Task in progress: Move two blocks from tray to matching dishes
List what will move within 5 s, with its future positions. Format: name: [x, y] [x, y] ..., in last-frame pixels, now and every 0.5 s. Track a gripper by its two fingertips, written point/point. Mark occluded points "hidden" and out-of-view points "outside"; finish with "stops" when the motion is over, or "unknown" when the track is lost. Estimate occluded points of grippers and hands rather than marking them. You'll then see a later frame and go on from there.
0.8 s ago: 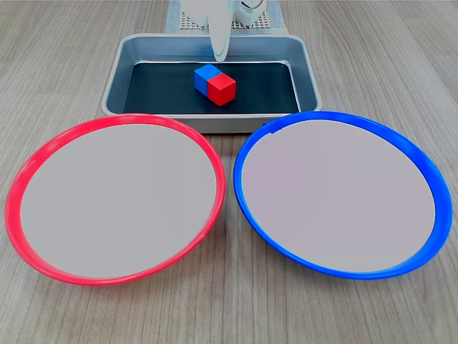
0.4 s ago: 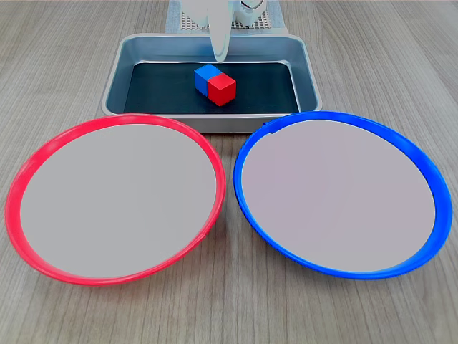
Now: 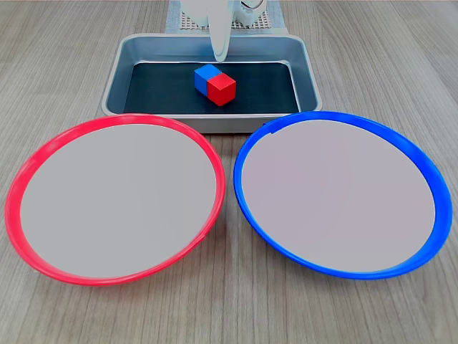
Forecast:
blue cube: [208, 80] [208, 80] [208, 80] [216, 82] [222, 84] [220, 85] [219, 85] [218, 82] [217, 79] [265, 84] [336, 149]
red cube: [221, 89] [221, 89] [221, 89] [225, 93] [228, 96] stops
white robot gripper: [220, 61]/[221, 57] [230, 59]/[231, 56] [188, 54]/[214, 34] [197, 68]/[214, 55] [204, 82]/[215, 72] [203, 94]/[222, 75] [202, 106]/[229, 79] [203, 102]/[227, 75] [204, 94]/[223, 70] [260, 97]/[263, 75] [347, 127]/[317, 105]

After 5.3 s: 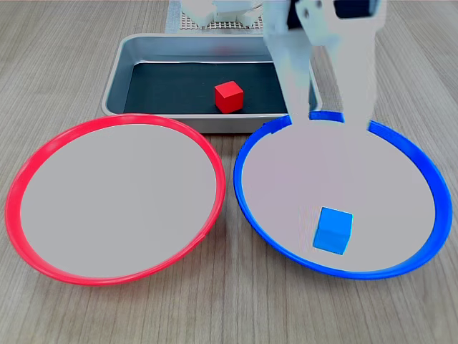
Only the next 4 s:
red cube: [229, 97] [229, 97] [224, 96] [177, 92] [146, 160] [125, 229] stops
white robot gripper: [354, 153]/[303, 135] [265, 100]/[228, 83] [235, 107]/[215, 86] [182, 113]/[171, 84] [164, 89]/[160, 71] [171, 63]/[174, 58] [225, 62]/[226, 58] [220, 62]/[221, 58] [220, 61]/[221, 57]

